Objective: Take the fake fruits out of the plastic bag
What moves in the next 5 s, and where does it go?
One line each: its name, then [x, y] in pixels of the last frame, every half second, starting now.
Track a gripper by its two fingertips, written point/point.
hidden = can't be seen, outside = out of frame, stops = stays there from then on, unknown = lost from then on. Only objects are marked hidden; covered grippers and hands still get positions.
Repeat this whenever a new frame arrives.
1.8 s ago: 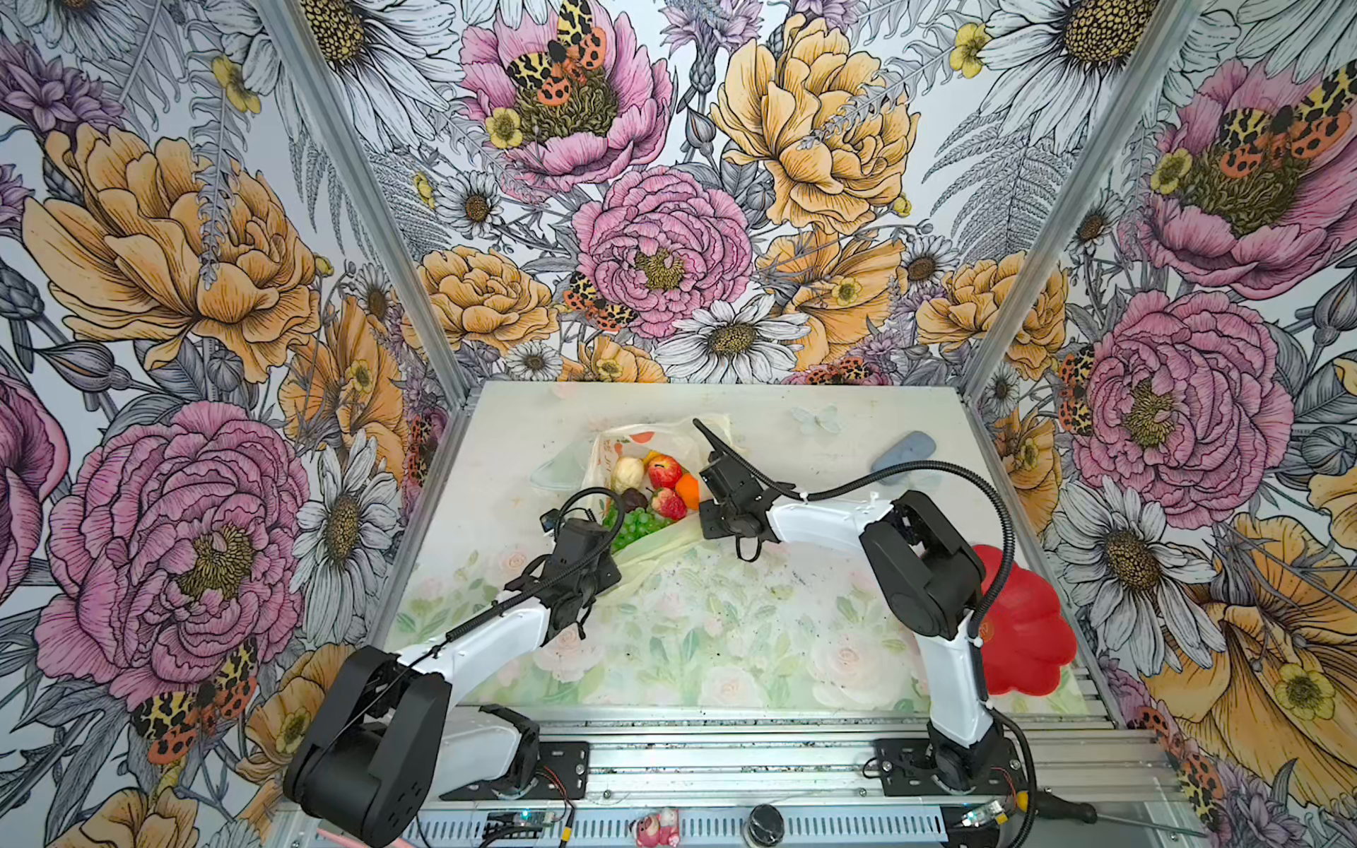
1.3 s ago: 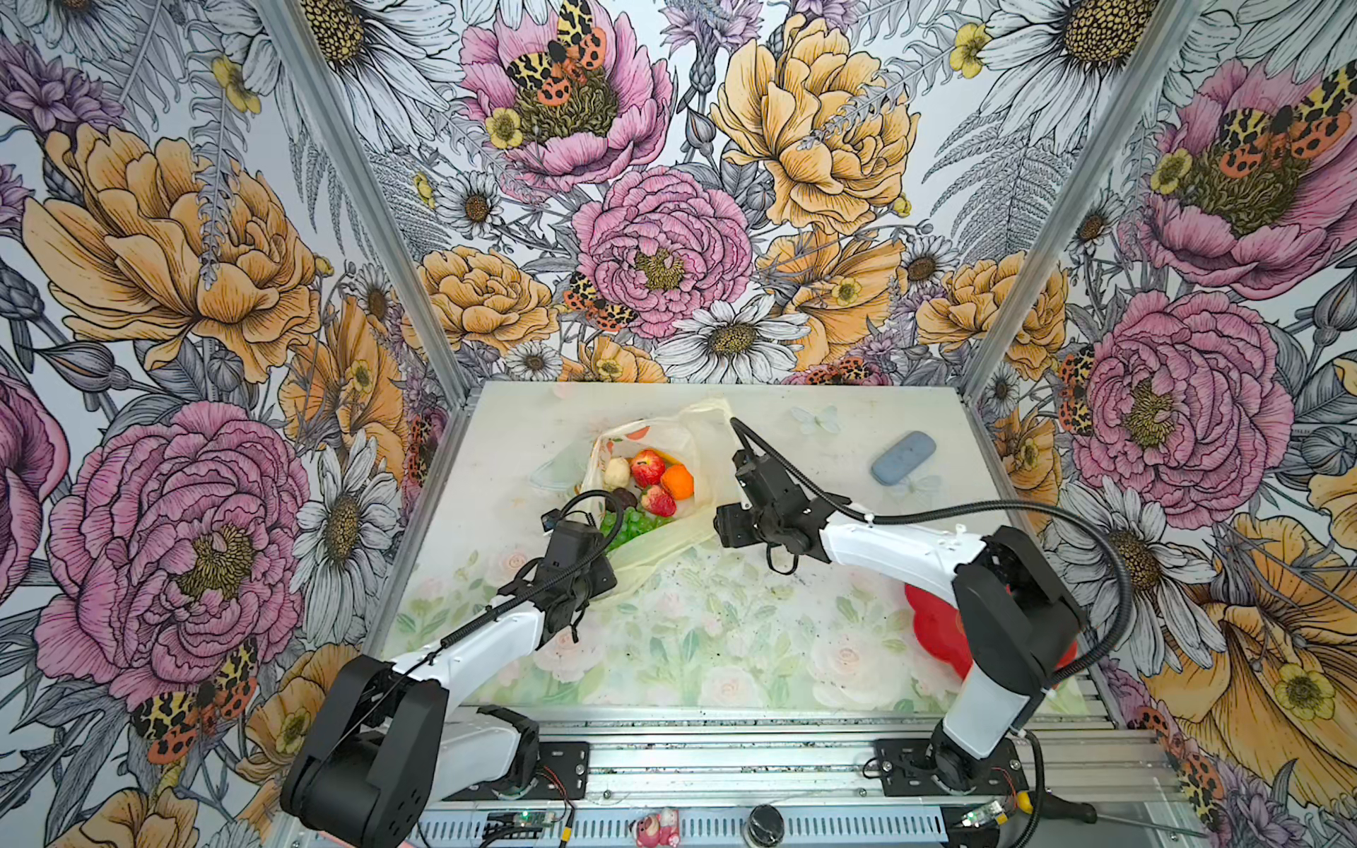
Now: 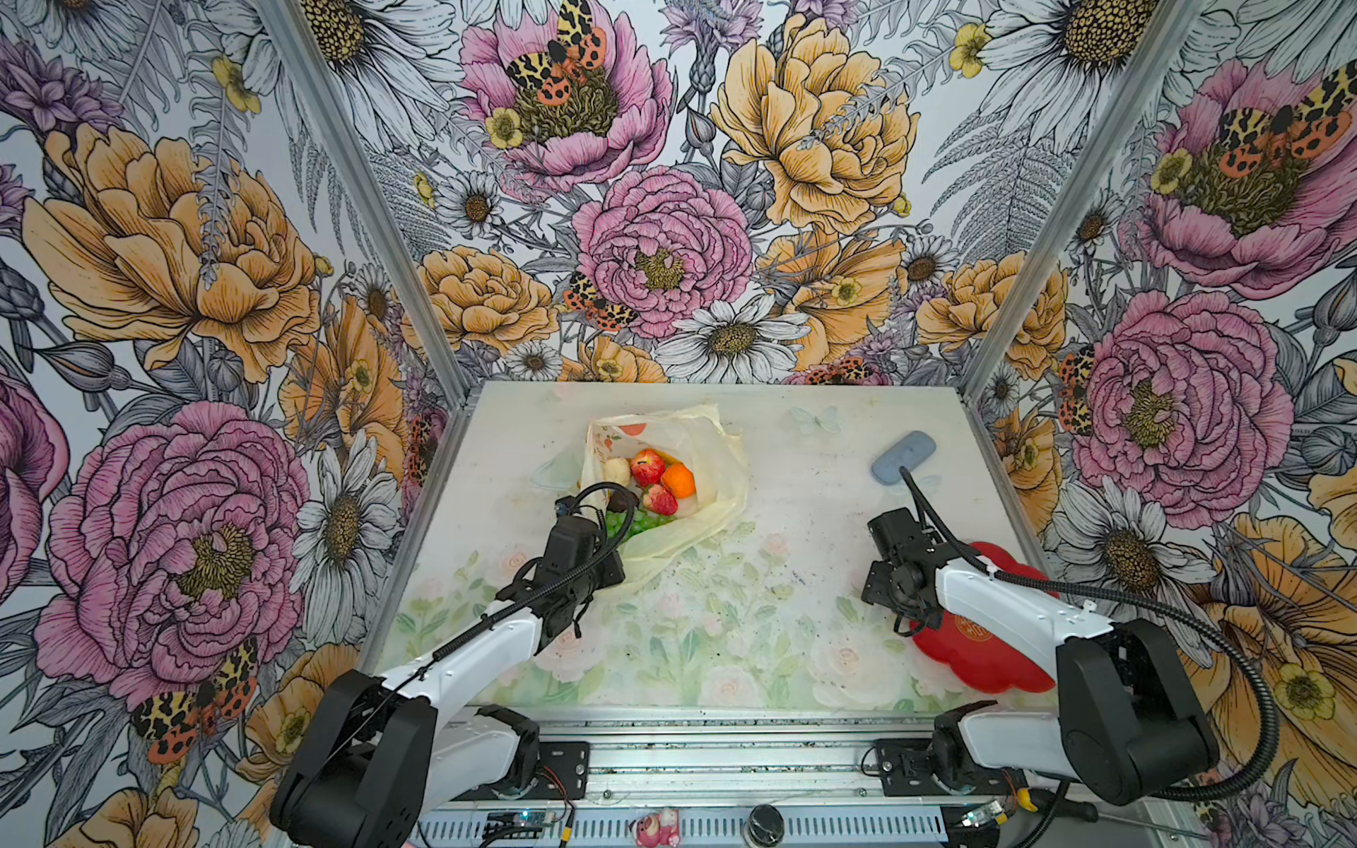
red flower-shaped bowl: [984, 617] [899, 600] [831, 600] [829, 600] [823, 599] [781, 589] stops
robot's left gripper: [611, 551]/[611, 551] [607, 553]/[608, 552] [607, 555]/[608, 555] [612, 558]/[613, 558] [612, 558]/[612, 557] [611, 592]/[612, 592] [612, 583]/[612, 582] [622, 571]/[623, 570] [619, 569]/[620, 569] stops
robot's right gripper: [875, 594]/[917, 610] [791, 582]/[829, 588] [718, 584]/[756, 580] [825, 528]/[878, 542] [857, 576]/[904, 600] [806, 584]/[852, 594] [789, 527]/[838, 527] [658, 506]/[696, 493] [629, 482]/[664, 474] [631, 471]/[667, 465] [629, 468]/[664, 462]

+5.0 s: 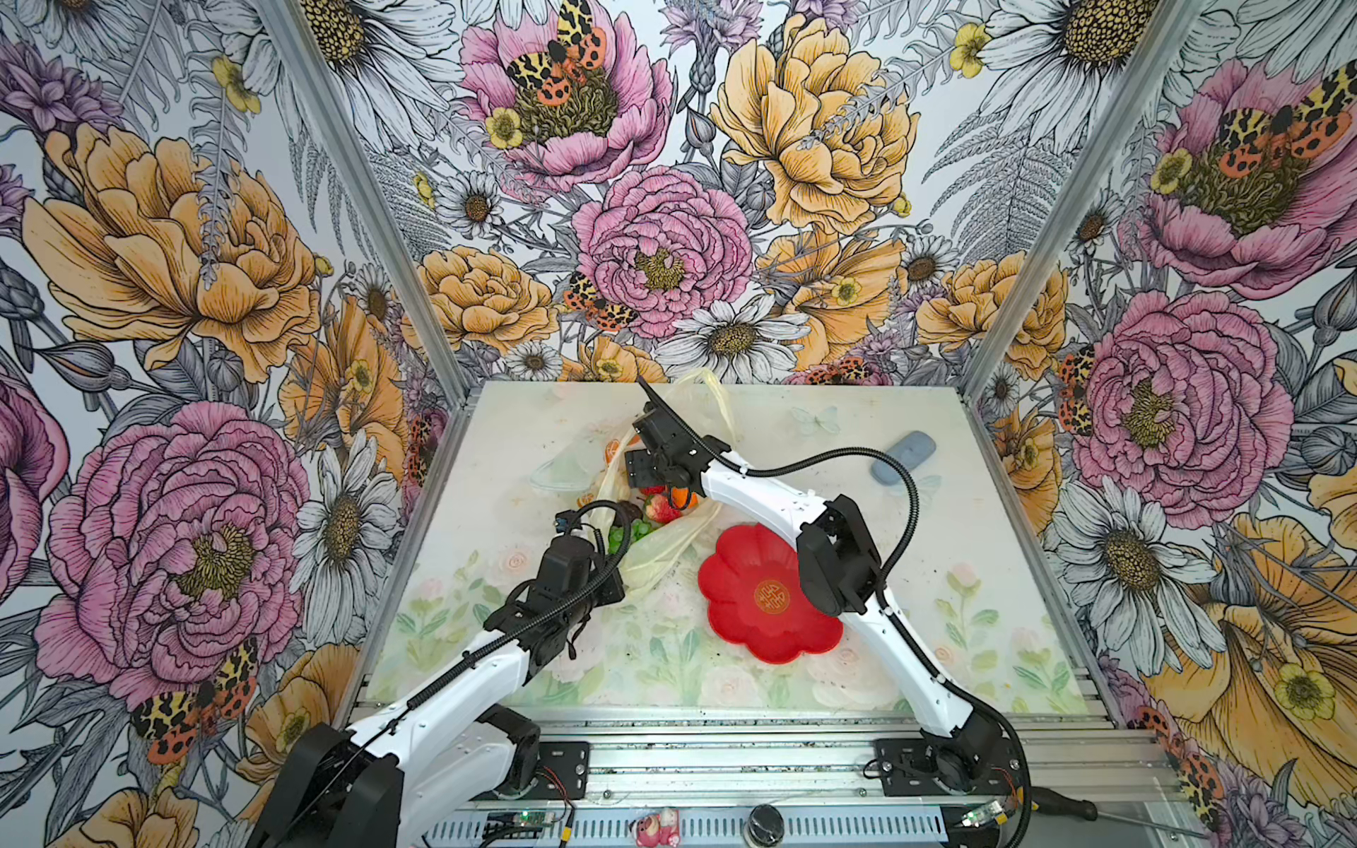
red apple: hidden hidden hidden hidden hidden [642, 494] [651, 485] [698, 511] hidden hidden hidden
robot's right gripper: [629, 468]/[664, 462] [629, 470]/[663, 464] [632, 471]/[659, 466] [633, 494]/[661, 486] [633, 485]/[665, 476] [638, 518]/[672, 508] [643, 507]/[669, 499] [692, 527]/[719, 517] [758, 592]/[783, 581] [792, 624]/[816, 610] [792, 612]/[817, 597]

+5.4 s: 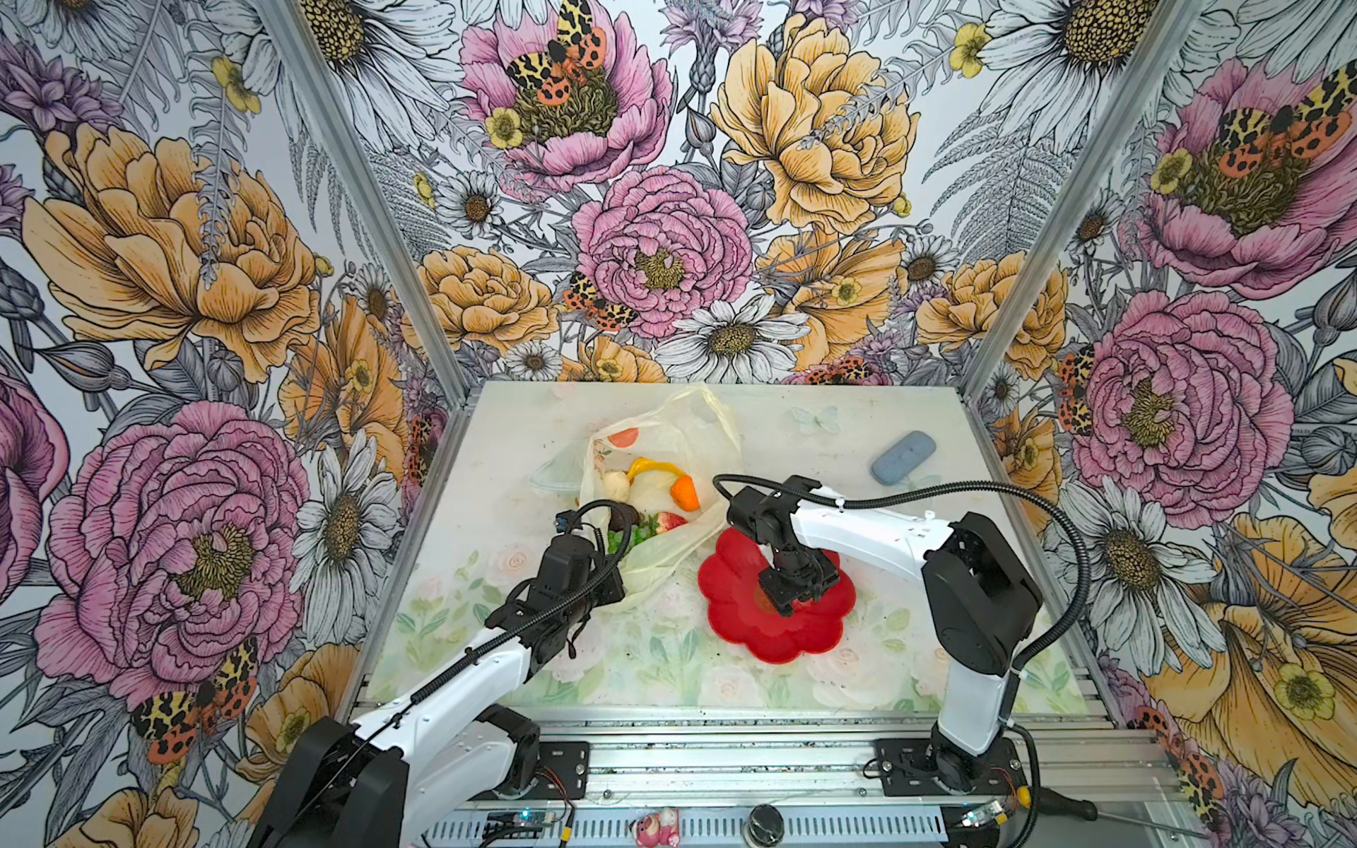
robot's right gripper: [790, 611]/[820, 592] [787, 604]/[819, 583] [725, 547]/[760, 531] [653, 512]/[683, 496] [659, 488]/[689, 473] [670, 489]/[704, 471] [674, 496]/[696, 485] [667, 490]/[690, 479] [663, 499]/[688, 490] [648, 524]/[673, 514] [640, 521]/[670, 509]

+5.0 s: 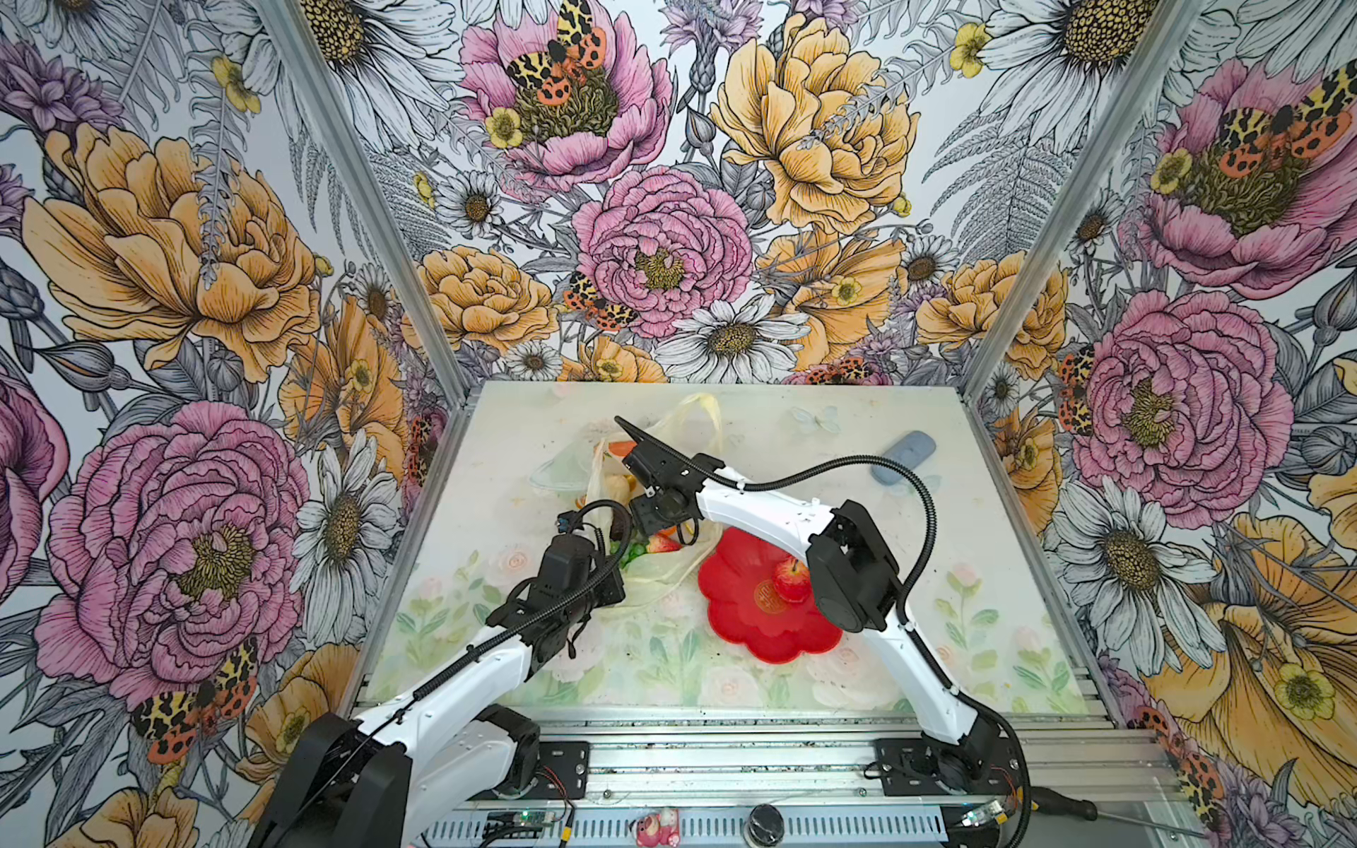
robot's right gripper: [640, 521]/[670, 509] [637, 520]/[664, 508] [633, 529]/[663, 512] [634, 527]/[667, 506] [629, 517]/[666, 495] [626, 521]/[657, 504] [629, 523]/[664, 505] [630, 510]/[648, 501] [642, 511]/[661, 501] [653, 519]/[673, 510] [724, 536]/[745, 533]

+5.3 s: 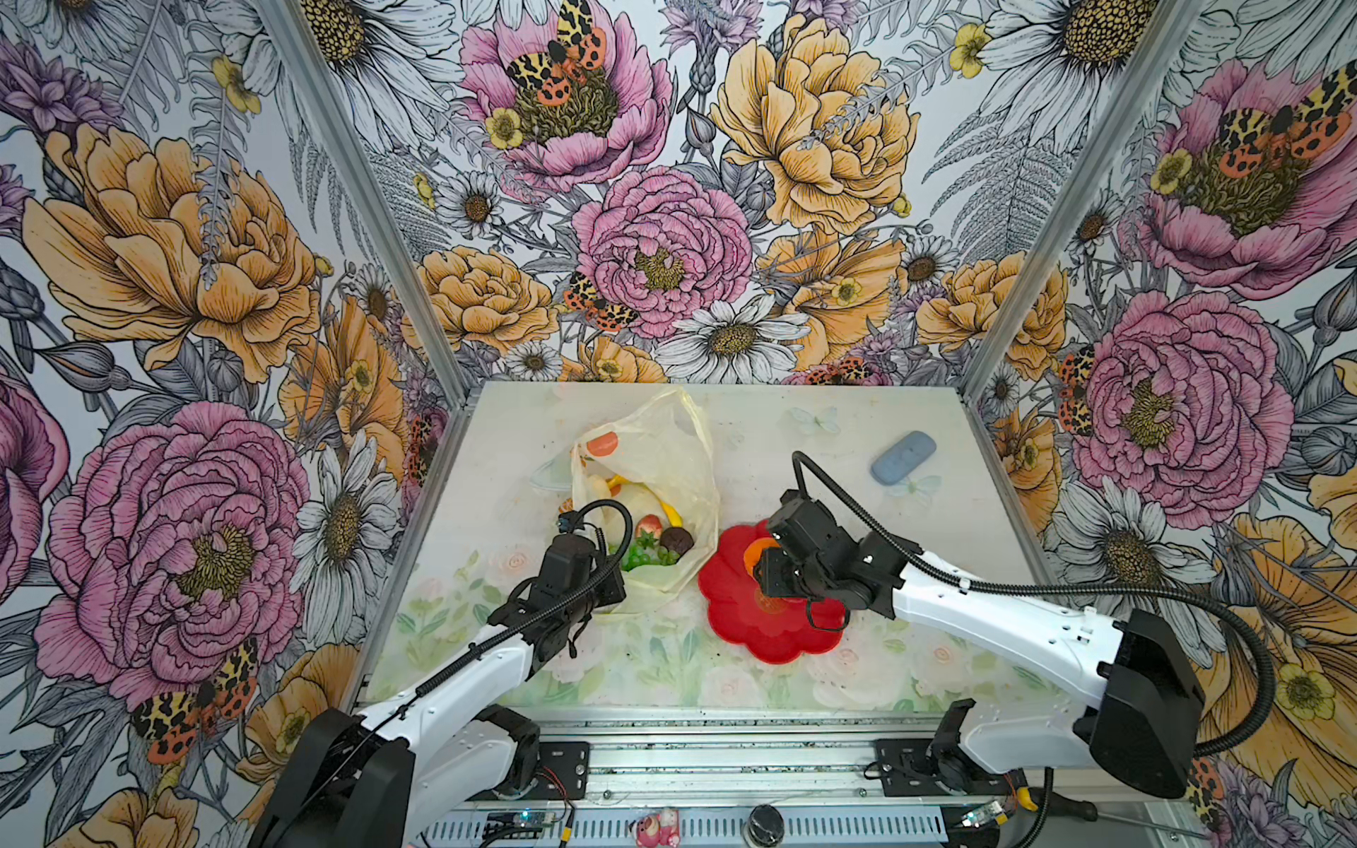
orange fruit: [761, 558] [771, 596] [749, 596] [746, 589] [753, 585] [755, 584] [757, 583] hidden hidden hidden [759, 587]
robot's right gripper: [756, 572]/[778, 572] [765, 615]/[785, 621] [741, 606]/[759, 613] [734, 598]/[758, 609] [744, 597]/[773, 611] [757, 593]/[779, 605] [766, 589]/[791, 603] [735, 569]/[758, 575] [653, 554]/[669, 556] [655, 564]/[668, 566] [662, 554]/[675, 557]

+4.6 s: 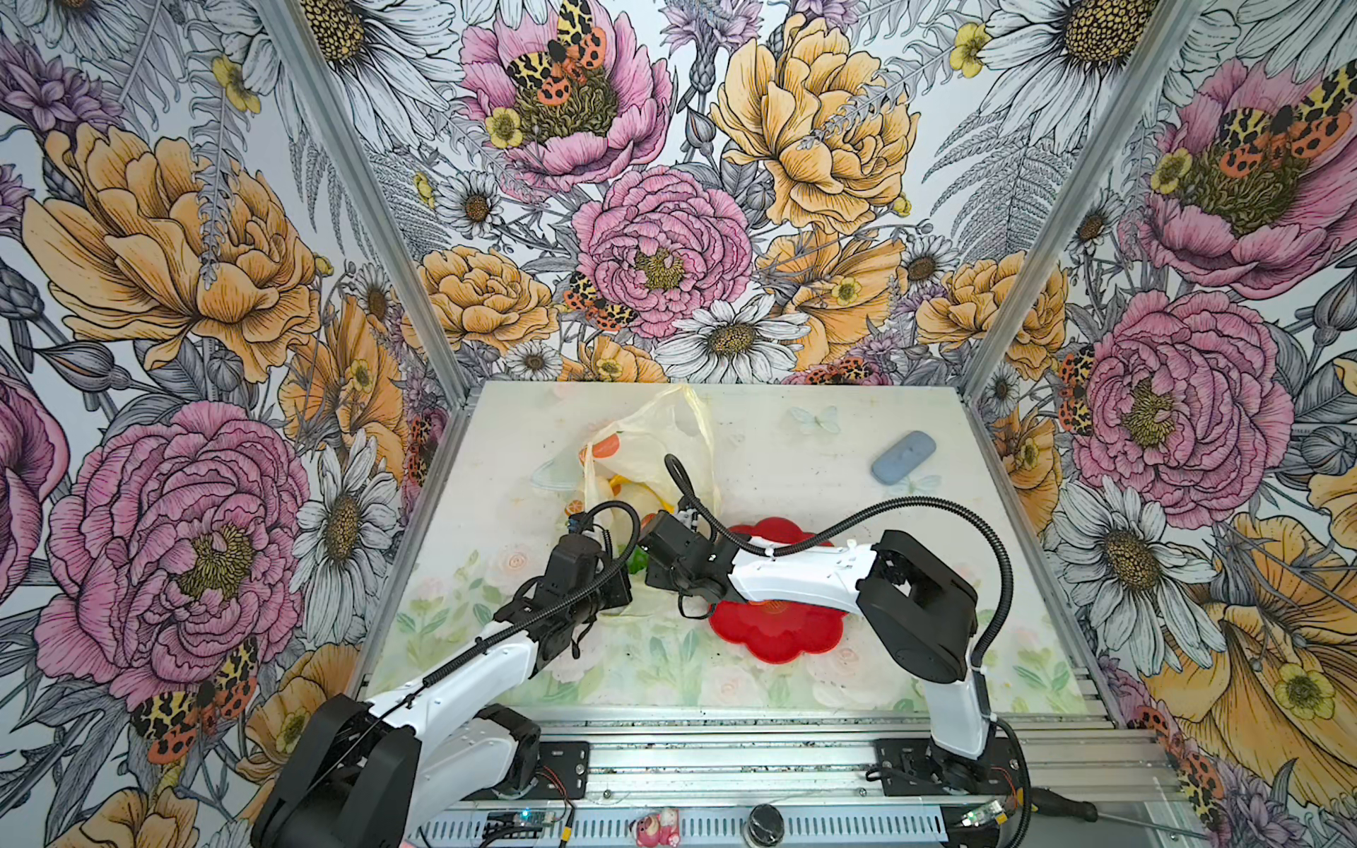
dark purple mangosteen: hidden hidden hidden hidden hidden [721, 536] hidden hidden hidden [777, 617] [770, 621]
robot's right gripper: [657, 564]/[670, 567] [663, 554]/[675, 557] [671, 545]/[677, 546] [673, 543]/[675, 544] [663, 538]/[666, 538] [718, 560]/[720, 559] [790, 607]/[793, 606] [791, 627]/[794, 626] [792, 623]/[794, 622] [796, 608]/[804, 606] [781, 591]/[793, 587]

